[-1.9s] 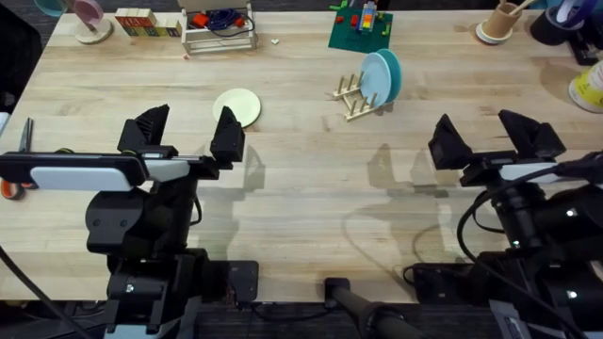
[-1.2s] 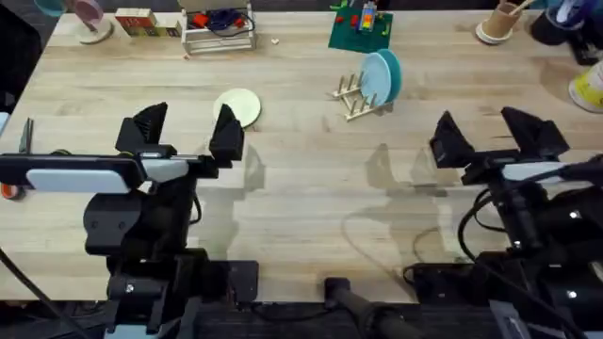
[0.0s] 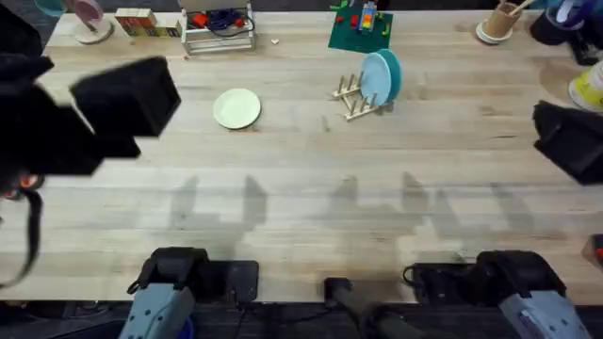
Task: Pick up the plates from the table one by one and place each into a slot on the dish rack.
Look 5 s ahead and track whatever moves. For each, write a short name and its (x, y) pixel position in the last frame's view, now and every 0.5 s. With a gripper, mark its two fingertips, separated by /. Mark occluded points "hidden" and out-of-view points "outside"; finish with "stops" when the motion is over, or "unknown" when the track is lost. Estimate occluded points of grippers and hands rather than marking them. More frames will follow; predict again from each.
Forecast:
robot's left gripper: (48, 56)/(147, 56) (72, 39)/(163, 39) (86, 39)/(171, 40) (99, 40)/(158, 40) (137, 38)/(138, 38) (169, 34)/(169, 34) (189, 45)/(189, 45) (210, 66)/(210, 66) (218, 78)/(218, 78) (220, 91)/(220, 91) (221, 100)/(221, 100)
robot's right gripper: (549, 103)/outside (527, 86)/outside (511, 82)/(585, 74) stops

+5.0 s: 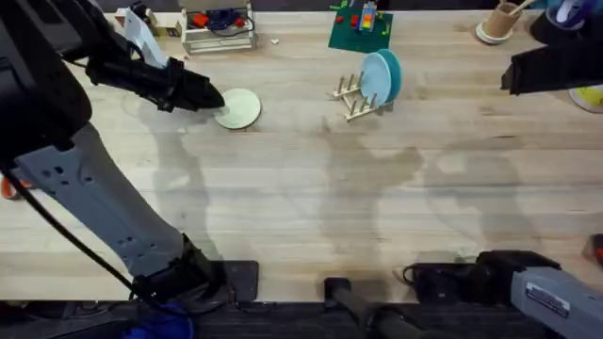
robot's right gripper: (511, 82)/(586, 73) (511, 81)/(586, 73) (511, 81)/(585, 73) (461, 42)/(509, 54) (375, 20)/(415, 41) (292, 46)/(331, 62) (263, 66)/(300, 81) (250, 69)/(286, 84) (238, 79)/(274, 92) (228, 83)/(263, 96) (227, 95)/(262, 106)

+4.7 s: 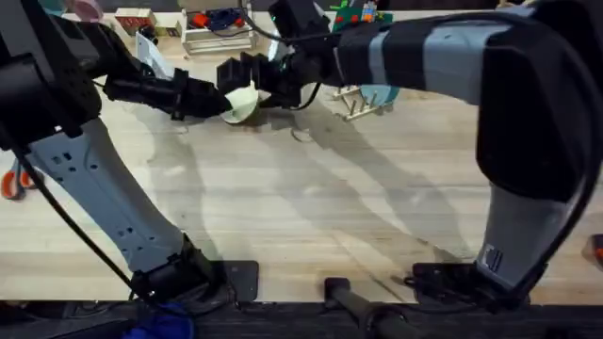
pale yellow plate: (238, 101) (238, 101) (238, 101) (238, 100) (237, 99) (237, 100) (238, 102) (243, 95) (286, 80) (352, 59) (404, 49)
robot's left gripper: (228, 104)/(228, 104) (228, 104)/(228, 104) (228, 104)/(228, 104) (228, 104)/(228, 104) (227, 103)/(227, 103) (227, 103)/(227, 103) (224, 108)/(224, 108) (193, 81)/(193, 81) (151, 63)/(151, 63) (148, 77)/(162, 77) (125, 81)/(186, 81)
robot's right gripper: (226, 91)/(261, 102) (230, 93)/(265, 104) (227, 84)/(262, 95) (227, 84)/(262, 95) (250, 88)/(250, 88) (250, 88)/(250, 88) (253, 98)/(253, 98) (254, 80)/(254, 80) (294, 60)/(294, 60) (364, 36)/(364, 36) (417, 25)/(417, 25)

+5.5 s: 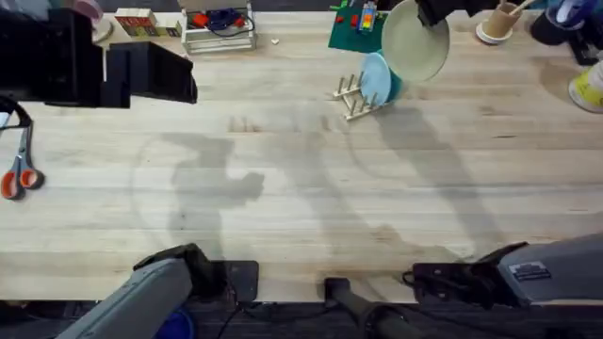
pale yellow plate: (416, 40) (404, 36) (396, 34) (389, 39) (383, 46) (380, 49) (377, 52) (374, 58) (371, 64) (369, 69) (369, 70)
robot's right gripper: (430, 16)/(430, 16) (419, 18)/(419, 18) (411, 6)/(411, 6) (398, 17)/(399, 17) (391, 28)/(391, 28) (388, 29)/(388, 29) (386, 34)/(387, 34) (384, 29)/(385, 29) (380, 38)/(381, 38) (376, 49)/(376, 49) (377, 51)/(377, 51)

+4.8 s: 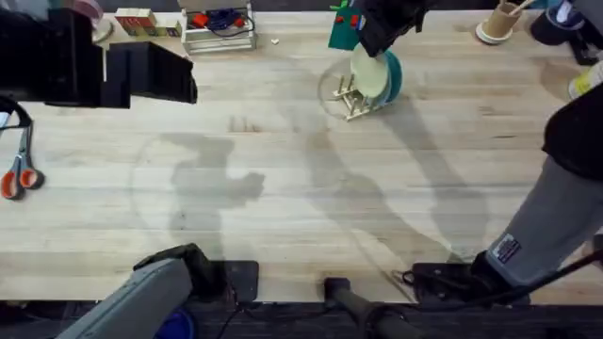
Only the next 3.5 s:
pale yellow plate: (369, 70) (368, 72) (370, 76) (370, 78) (368, 83) stops
robot's right gripper: (376, 51)/(376, 51) (376, 53)/(377, 53) (377, 59)/(377, 59) (376, 59)/(377, 58) (374, 59)/(378, 56) (376, 58)/(379, 55) (375, 60)/(417, 33) (412, 47)/(468, 10)

